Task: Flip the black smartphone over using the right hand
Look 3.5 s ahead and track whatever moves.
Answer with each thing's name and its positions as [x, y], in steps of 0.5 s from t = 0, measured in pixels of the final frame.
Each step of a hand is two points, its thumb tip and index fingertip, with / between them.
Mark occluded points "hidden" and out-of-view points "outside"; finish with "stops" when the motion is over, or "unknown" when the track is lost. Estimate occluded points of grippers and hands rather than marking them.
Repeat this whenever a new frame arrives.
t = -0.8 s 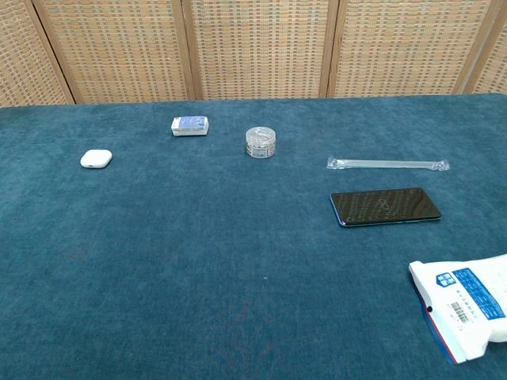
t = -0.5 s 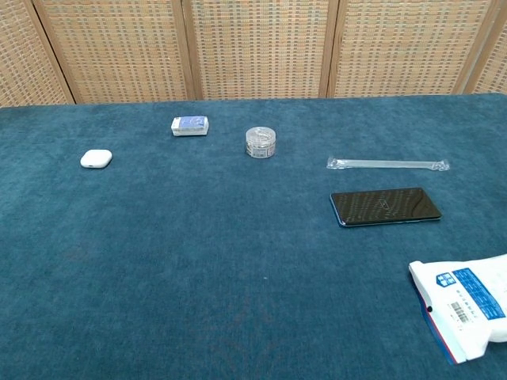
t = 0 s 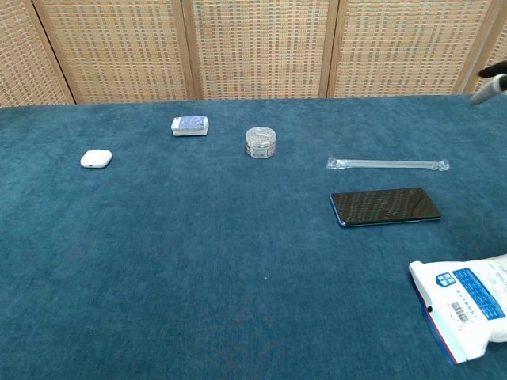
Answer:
black smartphone with blue back: [385, 207] [385, 207] [385, 207] [385, 207] [371, 203] [358, 190] [365, 182] [410, 208]
right robot hand: [505, 142]/[471, 103] [424, 192]/[393, 147] [374, 225]/[346, 179] [373, 229]/[349, 189] [360, 223]/[339, 185] [353, 201]/[341, 158] [372, 182]/[368, 131] [442, 199]/[425, 139]

